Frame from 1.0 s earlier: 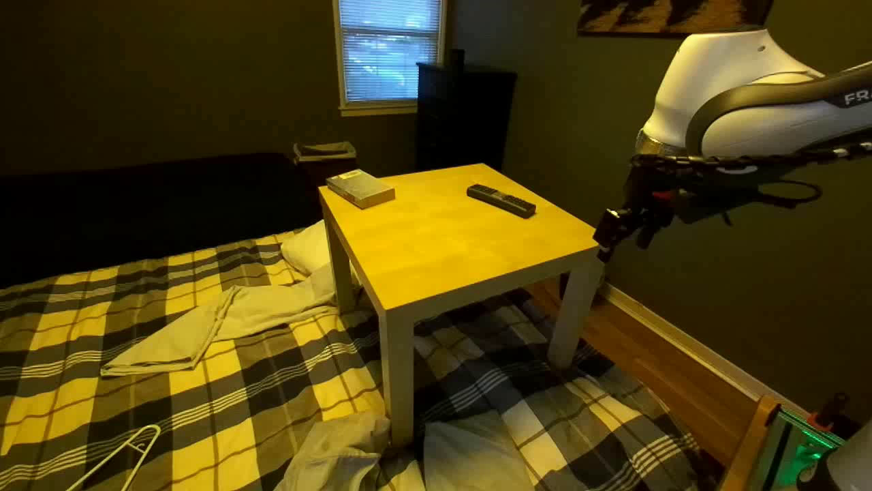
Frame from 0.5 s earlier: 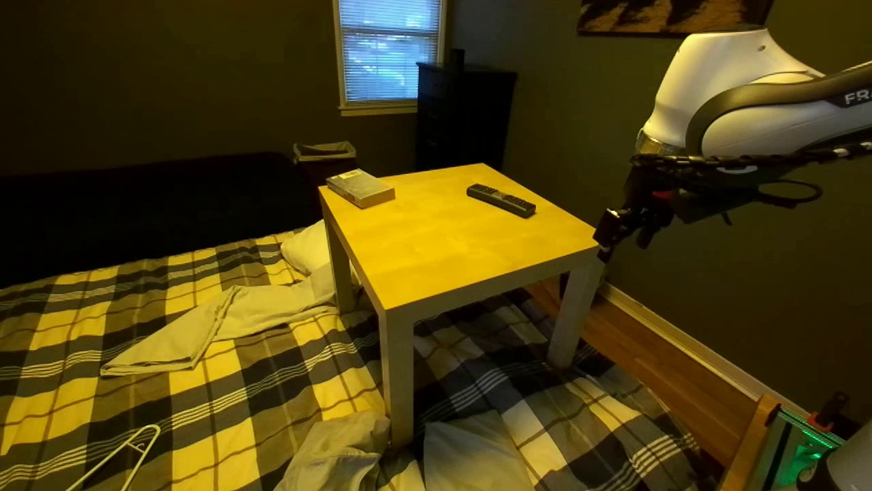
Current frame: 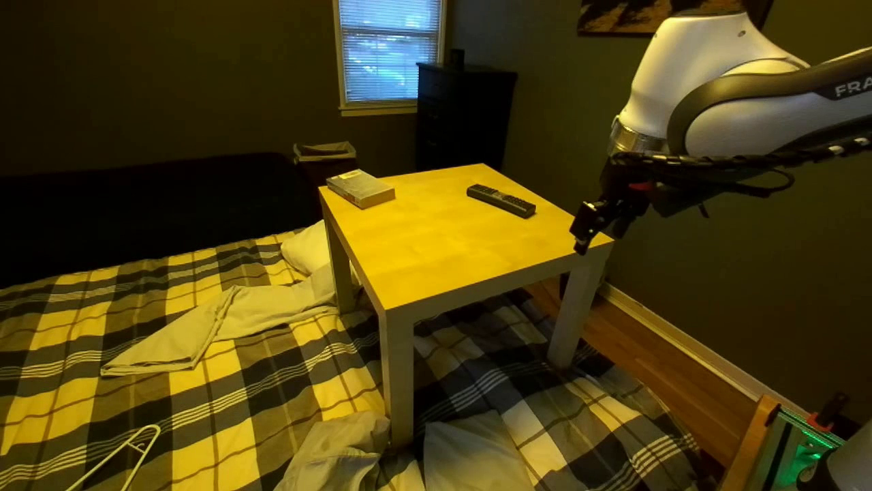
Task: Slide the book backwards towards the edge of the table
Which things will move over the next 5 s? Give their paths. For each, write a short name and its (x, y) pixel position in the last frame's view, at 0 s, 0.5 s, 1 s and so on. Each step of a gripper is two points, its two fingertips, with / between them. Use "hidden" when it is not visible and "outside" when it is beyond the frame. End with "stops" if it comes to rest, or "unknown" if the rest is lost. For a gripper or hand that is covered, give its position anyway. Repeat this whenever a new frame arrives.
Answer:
paperback book: (361, 188) (361, 188) (361, 188) (361, 188) (361, 188) (363, 189) (365, 191) (366, 192) (396, 197) (432, 203) (464, 216)
gripper: (615, 235)/(581, 252) (519, 215)/(482, 230) (444, 192)/(408, 198) (398, 177)/(363, 177) (387, 170)/(352, 169) (392, 178)/(359, 178) (397, 185)/(363, 189) (412, 181)/(380, 192) (443, 188)/(414, 203) (483, 193)/(453, 208) (521, 210)/(489, 228)

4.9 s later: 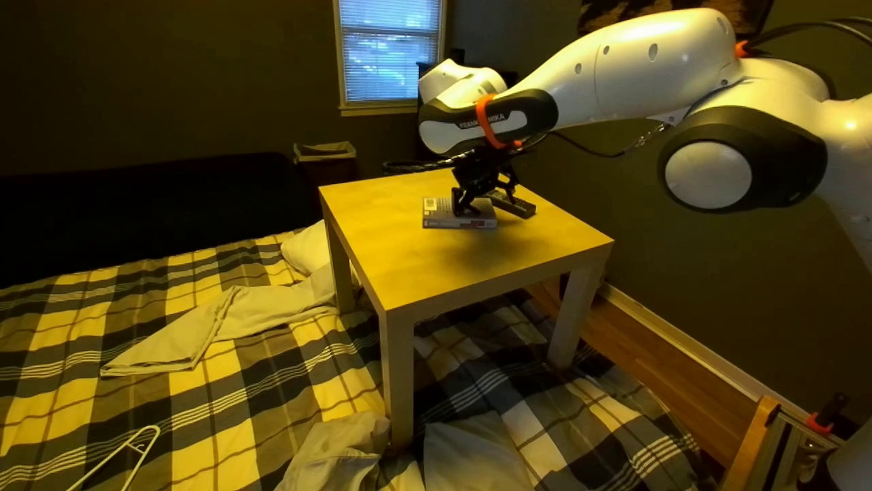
paperback book: (459, 213) (476, 224) (492, 235) (505, 244) (505, 244) (507, 245) (515, 250) (522, 252) stops
gripper: (513, 203)/(481, 220) (552, 225)/(518, 245) (574, 233)/(537, 252) (545, 218)/(509, 229) (516, 225)/(483, 234) (514, 230)/(481, 238) (522, 234)/(489, 242) (530, 236)/(496, 245) (532, 235)/(497, 243) (528, 217)/(492, 225) (539, 198)/(504, 209)

